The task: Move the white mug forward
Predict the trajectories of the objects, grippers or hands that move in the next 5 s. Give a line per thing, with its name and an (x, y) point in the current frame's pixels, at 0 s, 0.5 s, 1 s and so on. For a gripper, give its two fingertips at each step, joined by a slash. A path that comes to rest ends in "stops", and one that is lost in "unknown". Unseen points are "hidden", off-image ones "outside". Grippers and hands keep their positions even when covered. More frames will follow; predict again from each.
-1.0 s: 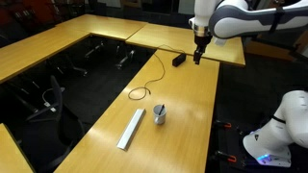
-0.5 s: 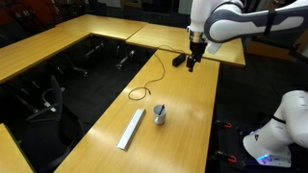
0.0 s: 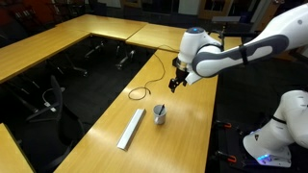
white mug: (160, 115) (160, 115) (160, 115) (160, 115) (160, 116) (161, 115) (164, 112) stops
black pen: (161, 111) (161, 111) (161, 111) (161, 112) (161, 112) (162, 111) (165, 108) stops
gripper: (183, 85)/(173, 91) (184, 100)/(172, 105) (179, 104)/(167, 109) (172, 107)/(162, 110) (168, 111)/(165, 112) (167, 111)/(165, 112) (173, 101)/(171, 101) (180, 97)/(179, 97) (180, 101)/(172, 103) (179, 104)/(168, 107) (175, 107)/(169, 109)

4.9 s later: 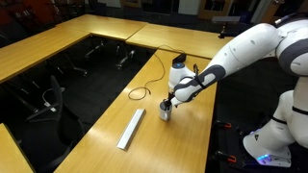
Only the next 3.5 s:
white mug: (166, 111) (167, 111) (168, 110) (176, 103) (186, 105) (187, 106) stops
black pen: (166, 107) (167, 108) (168, 107) (176, 100) (186, 101) stops
gripper: (176, 107)/(168, 109) (172, 109)/(171, 109) (173, 108)/(172, 108) (181, 101)/(180, 101) (192, 102)/(191, 102) (193, 102)/(191, 103) (193, 103)/(190, 104) (195, 95)/(186, 98)

